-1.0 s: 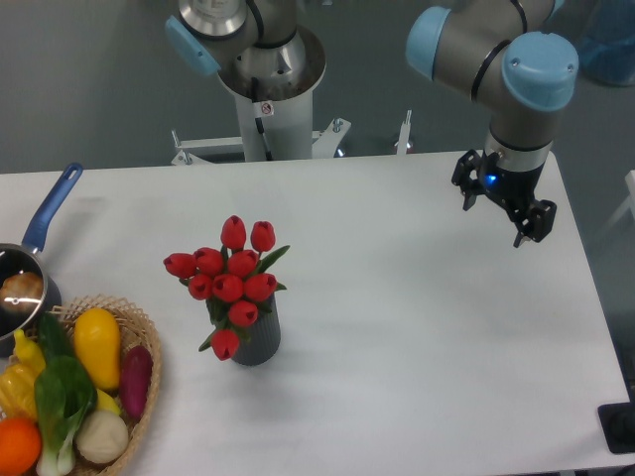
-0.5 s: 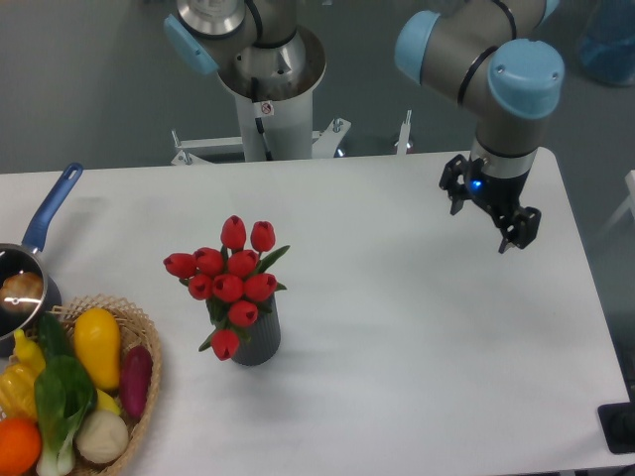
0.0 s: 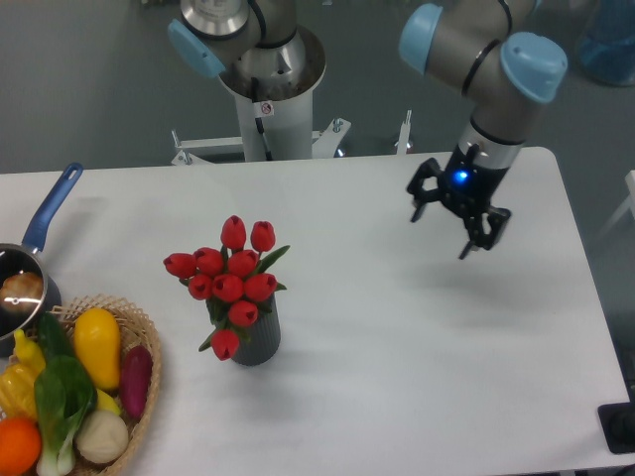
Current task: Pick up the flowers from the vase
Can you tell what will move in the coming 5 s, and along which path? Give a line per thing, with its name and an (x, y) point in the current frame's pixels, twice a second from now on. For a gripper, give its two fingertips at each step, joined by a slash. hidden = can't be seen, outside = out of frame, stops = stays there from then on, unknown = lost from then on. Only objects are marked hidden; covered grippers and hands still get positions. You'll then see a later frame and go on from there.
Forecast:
red tulip bouquet: (230, 284) (230, 284) (230, 284) (230, 284) (220, 278) (219, 262) (209, 230) (214, 190) (290, 179) (370, 189) (386, 230)
gripper: (467, 253)/(422, 220) (374, 275)/(330, 236) (293, 298)/(255, 251) (259, 307)/(223, 256) (236, 285)/(233, 281) (237, 271)/(236, 270) (226, 244)/(225, 243) (226, 210)/(226, 210) (269, 189)/(269, 189) (390, 207)/(389, 206) (425, 232)/(422, 231)

